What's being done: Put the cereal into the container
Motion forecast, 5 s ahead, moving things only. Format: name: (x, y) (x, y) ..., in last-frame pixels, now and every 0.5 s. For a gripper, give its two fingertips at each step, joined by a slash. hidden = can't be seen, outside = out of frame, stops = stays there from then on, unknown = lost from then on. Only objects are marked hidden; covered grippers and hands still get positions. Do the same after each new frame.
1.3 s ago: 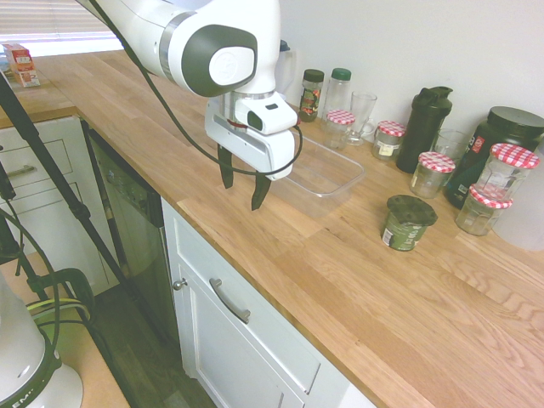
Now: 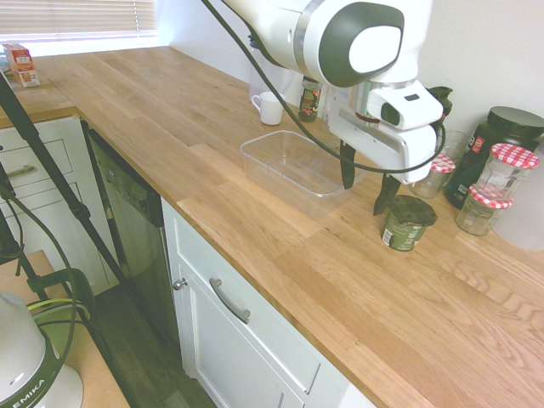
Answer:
green cereal cup: (408, 222) (408, 222) (408, 222) (410, 223) (412, 222) (414, 196) (370, 148) (322, 131) (311, 149) (321, 155) (324, 162)
gripper: (379, 211)/(351, 187) (390, 238)/(364, 212) (400, 247)/(376, 220) (411, 249)/(387, 223) (418, 242)/(395, 216) (423, 228)/(402, 205) (380, 129)/(359, 115) (323, 149)/(304, 136) (317, 169)/(299, 156) (330, 170)/(312, 158) (330, 176)/(313, 163)

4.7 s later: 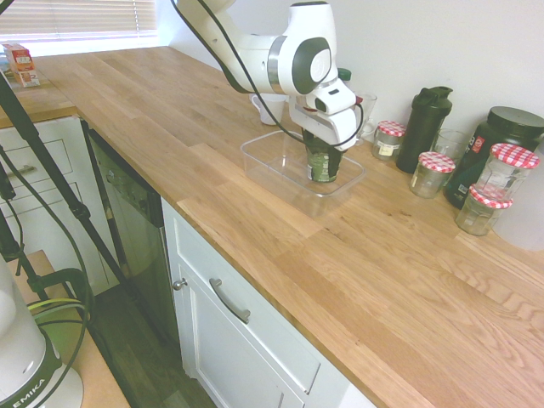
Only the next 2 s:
gripper: (332, 172)/(315, 159) (330, 180)/(313, 167) (331, 181)/(314, 167) (330, 186)/(310, 171) (323, 185)/(303, 169)

